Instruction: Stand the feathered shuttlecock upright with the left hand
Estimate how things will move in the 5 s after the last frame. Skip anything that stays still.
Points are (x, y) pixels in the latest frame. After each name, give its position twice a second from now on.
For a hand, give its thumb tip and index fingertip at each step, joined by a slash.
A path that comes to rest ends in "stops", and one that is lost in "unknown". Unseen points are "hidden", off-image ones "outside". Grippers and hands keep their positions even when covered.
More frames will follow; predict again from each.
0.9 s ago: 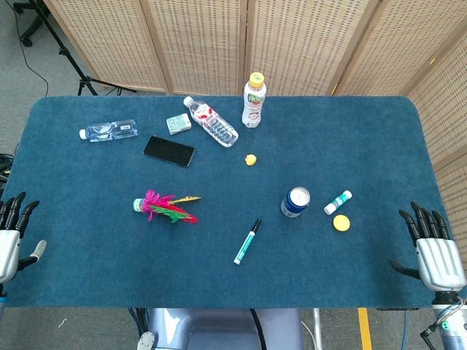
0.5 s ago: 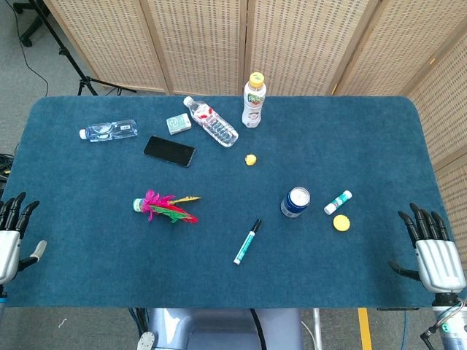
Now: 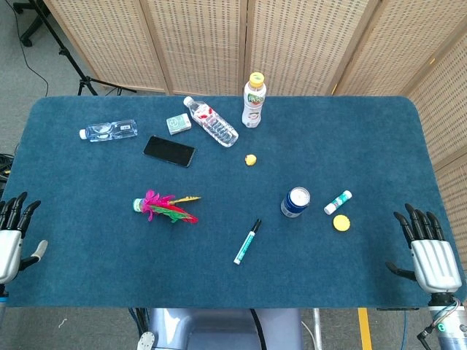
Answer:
colorful feathered shuttlecock: (163, 207) (163, 207) (163, 207) (163, 207) (163, 207) (163, 207) (163, 207) (163, 208) (164, 204) (181, 202) (169, 196)
left robot hand: (45, 242)/(39, 202) (73, 233)/(74, 200) (113, 222)/(119, 196) (156, 224)/(165, 200) (171, 224)/(180, 202) (179, 224)/(187, 204) (180, 222)/(188, 206) (181, 218)/(184, 214) (174, 209)/(176, 206) (156, 195)/(158, 191) (151, 195)/(153, 192)
right robot hand: (387, 263)/(396, 213) (385, 264)/(393, 214) (384, 265)/(390, 214) (383, 265)/(389, 214) (383, 265)/(390, 214) (383, 265)/(390, 214) (382, 265)/(390, 215) (382, 265)/(390, 215) (381, 265)/(389, 216) (378, 267)/(385, 217) (378, 267)/(384, 217)

